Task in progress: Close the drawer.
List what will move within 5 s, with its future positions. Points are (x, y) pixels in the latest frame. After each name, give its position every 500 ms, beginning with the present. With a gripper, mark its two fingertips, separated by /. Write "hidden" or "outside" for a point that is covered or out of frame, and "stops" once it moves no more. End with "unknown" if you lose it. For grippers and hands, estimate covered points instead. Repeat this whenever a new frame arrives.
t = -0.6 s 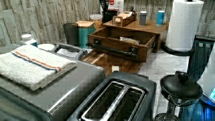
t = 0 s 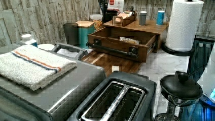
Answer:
wooden drawer with black handle: (122, 43) (122, 43) (122, 43) (122, 43) (122, 43) (122, 43) (122, 43) (123, 42) (126, 40) (130, 36) (134, 33)
black robot gripper: (104, 12)/(105, 12) (99, 21)/(100, 21) (94, 30)/(95, 30) (89, 37)/(91, 37) (88, 48)/(90, 47) (97, 64)/(99, 63) (103, 67)/(105, 66) (105, 61)/(107, 61) (112, 55)/(113, 54) (118, 48)/(119, 48) (122, 45)/(124, 45)

